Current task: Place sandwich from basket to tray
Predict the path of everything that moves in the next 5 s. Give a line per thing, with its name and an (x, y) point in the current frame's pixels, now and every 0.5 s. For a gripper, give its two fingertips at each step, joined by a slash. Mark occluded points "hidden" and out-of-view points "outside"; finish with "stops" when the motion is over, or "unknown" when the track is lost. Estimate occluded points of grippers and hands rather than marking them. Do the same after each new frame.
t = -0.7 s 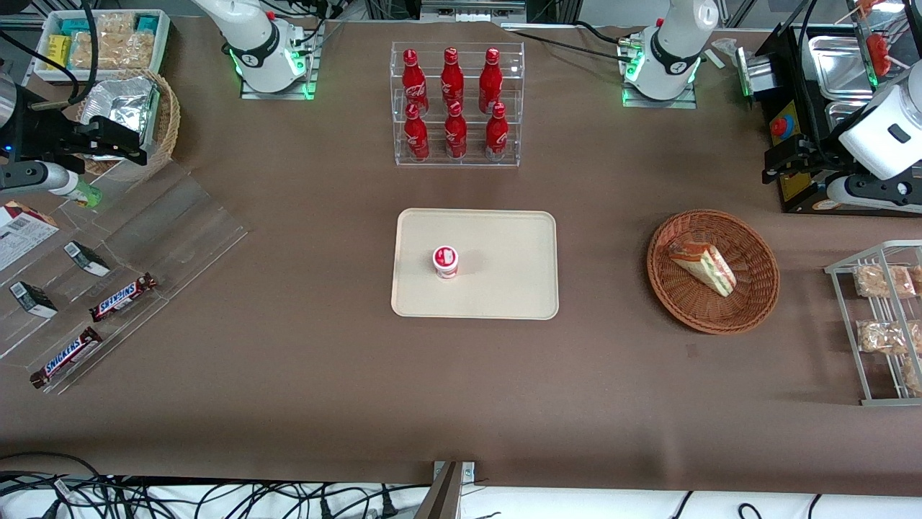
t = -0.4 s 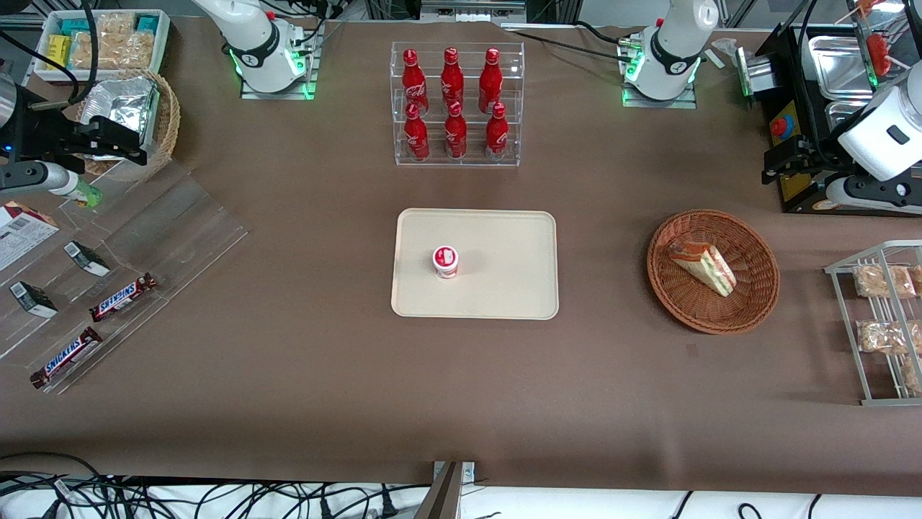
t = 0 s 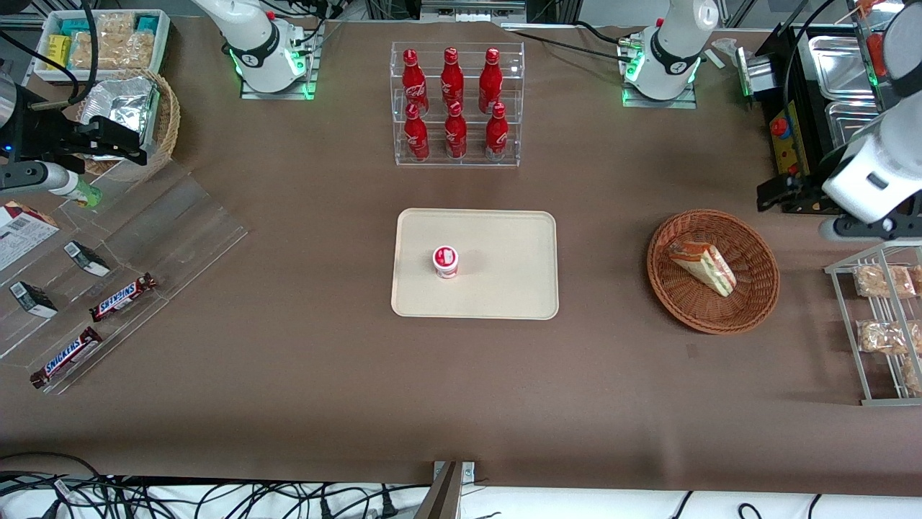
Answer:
wrapped triangular sandwich: (705, 267) (705, 267) (705, 267) (705, 267) (705, 267) (705, 267) (713, 267) (722, 268) (718, 265) (687, 254) (657, 243)
gripper: (760, 207)/(817, 206) (735, 247)/(782, 232) (718, 260)/(754, 236) (706, 266)/(736, 241) (695, 272)/(722, 247) (693, 273)/(720, 249) (694, 272)/(712, 255) (704, 268)/(712, 261) (725, 262)/(732, 257) (712, 250)/(720, 245) (666, 235)/(675, 232)

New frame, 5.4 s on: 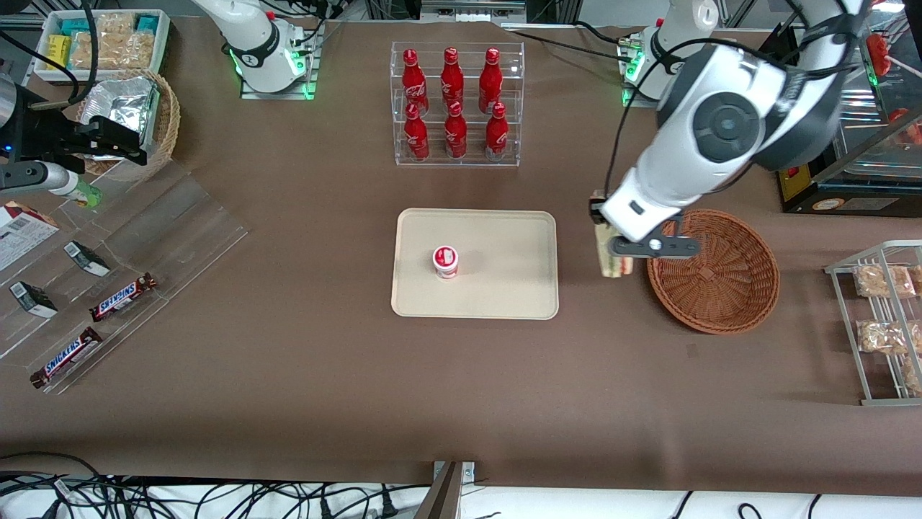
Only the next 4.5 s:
wrapped triangular sandwich: (612, 238) (553, 239) (532, 246) (527, 250) stops
gripper: (607, 225)/(617, 225) (548, 223)/(557, 225) (527, 233)/(535, 235) (518, 240)/(524, 241) (516, 241)/(524, 242) (504, 241)/(537, 245) (526, 250)/(570, 249) (592, 252)/(642, 239) (626, 237)/(678, 220) (708, 225)/(765, 215)

